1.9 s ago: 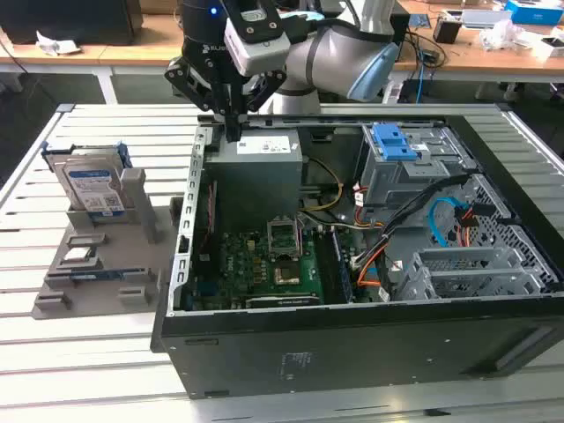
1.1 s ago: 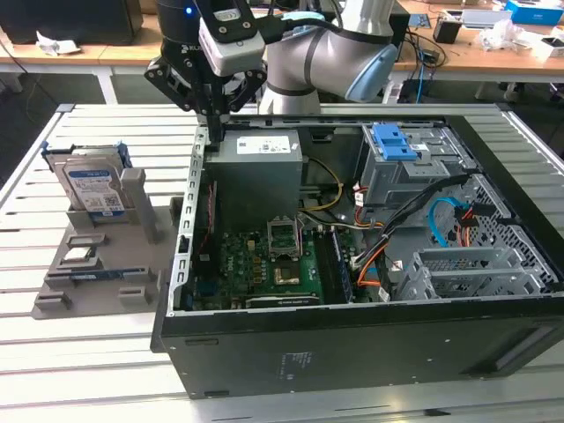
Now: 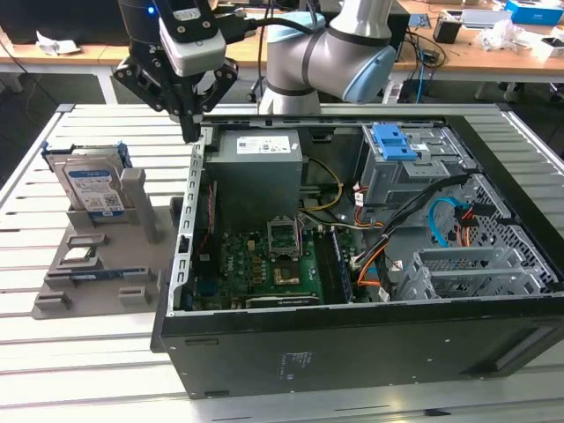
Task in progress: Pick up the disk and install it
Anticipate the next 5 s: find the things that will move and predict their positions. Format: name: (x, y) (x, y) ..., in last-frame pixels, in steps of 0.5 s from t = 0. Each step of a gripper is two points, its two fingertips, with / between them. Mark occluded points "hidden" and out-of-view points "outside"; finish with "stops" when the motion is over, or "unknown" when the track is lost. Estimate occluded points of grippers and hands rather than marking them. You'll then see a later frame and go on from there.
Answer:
gripper: (196, 150)/(195, 150) (184, 151)/(183, 151) (171, 152)/(171, 152) (158, 152)/(158, 152) (144, 153)/(144, 153) (133, 154)/(132, 154) (117, 154)/(117, 154) (103, 155)/(103, 155) (89, 156)/(88, 156) (78, 157)/(78, 157) (67, 157)/(66, 157)

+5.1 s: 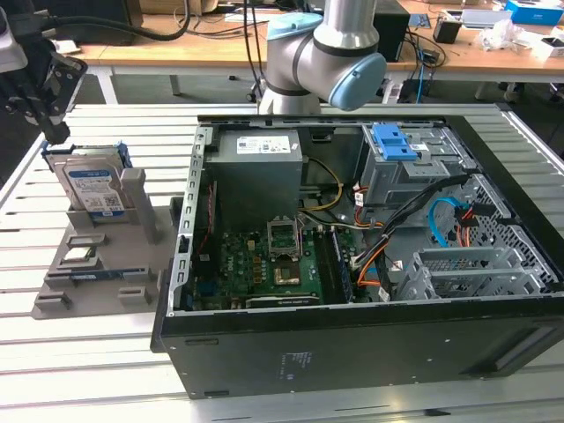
gripper: (64, 157)/(64, 157) (49, 158)/(48, 158) (41, 158)/(40, 158) (37, 153)/(36, 153) (26, 153)/(26, 153) stops

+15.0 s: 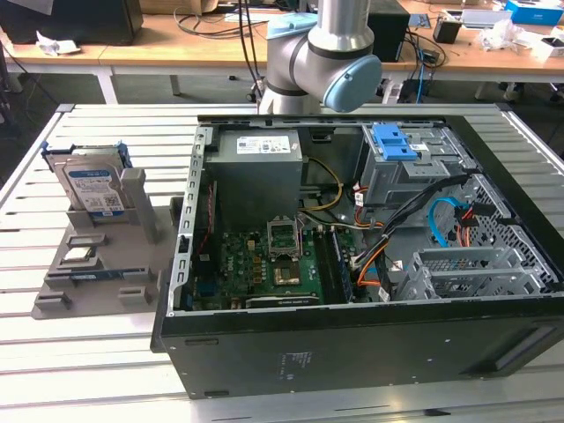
gripper: (13, 155)/(13, 155) (13, 155)/(13, 156) (15, 149)/(11, 162) (16, 141)/(8, 167) (15, 138)/(7, 168) (18, 138)/(6, 168) (21, 138)/(4, 169) (23, 138)/(3, 169) (23, 137)/(4, 168) (27, 133)/(8, 163) (31, 129)/(12, 158)

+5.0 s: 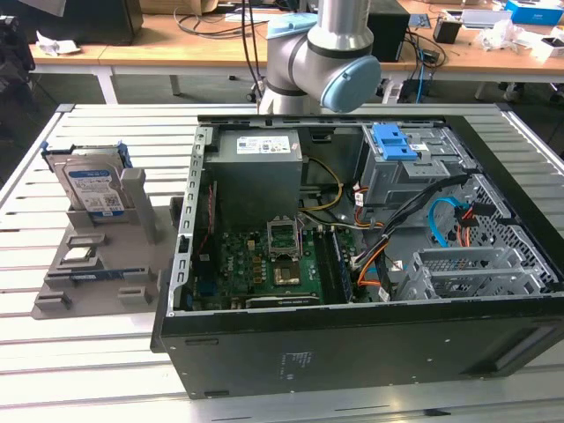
gripper: (31, 129)/(12, 158) (35, 127)/(17, 156) (39, 126)/(22, 154) (42, 126)/(25, 154) (45, 127)/(28, 155) (47, 128)/(30, 157) (51, 130)/(34, 158) (53, 131)/(37, 159) (56, 132)/(40, 161) (60, 134)/(44, 162) (65, 135)/(50, 163)

